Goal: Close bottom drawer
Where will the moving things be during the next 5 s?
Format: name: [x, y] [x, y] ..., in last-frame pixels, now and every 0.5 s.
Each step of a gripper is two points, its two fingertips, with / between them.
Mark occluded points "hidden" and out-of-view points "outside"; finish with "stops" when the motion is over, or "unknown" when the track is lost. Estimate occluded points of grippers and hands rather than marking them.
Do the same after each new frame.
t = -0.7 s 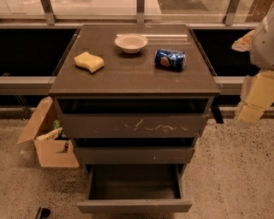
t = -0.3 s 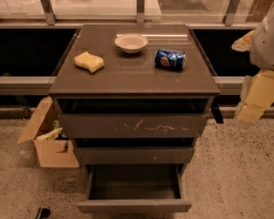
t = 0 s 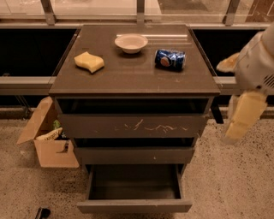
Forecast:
robot gripper with yellow fingers: [217, 68]/[228, 142] [190, 108]/[200, 177] [179, 124]/[190, 191] [172, 134]/[183, 200] [161, 156]/[173, 213] [153, 174]/[167, 217] [150, 183]/[165, 217] [147, 183]/[162, 217] [145, 190]/[159, 217] [144, 201]/[155, 217] [145, 215]/[151, 217]

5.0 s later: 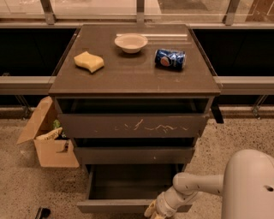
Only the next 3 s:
dark gray bottom drawer: [134, 188] [134, 188] [134, 187] [134, 186] [134, 184] [134, 172] [134, 167]
robot gripper with yellow fingers: [145, 215]/[151, 217] [146, 212]/[151, 216] [147, 210]/[150, 214] [147, 207]/[151, 214] [146, 201]/[153, 217] [151, 185]/[156, 217] [150, 177]/[155, 211]

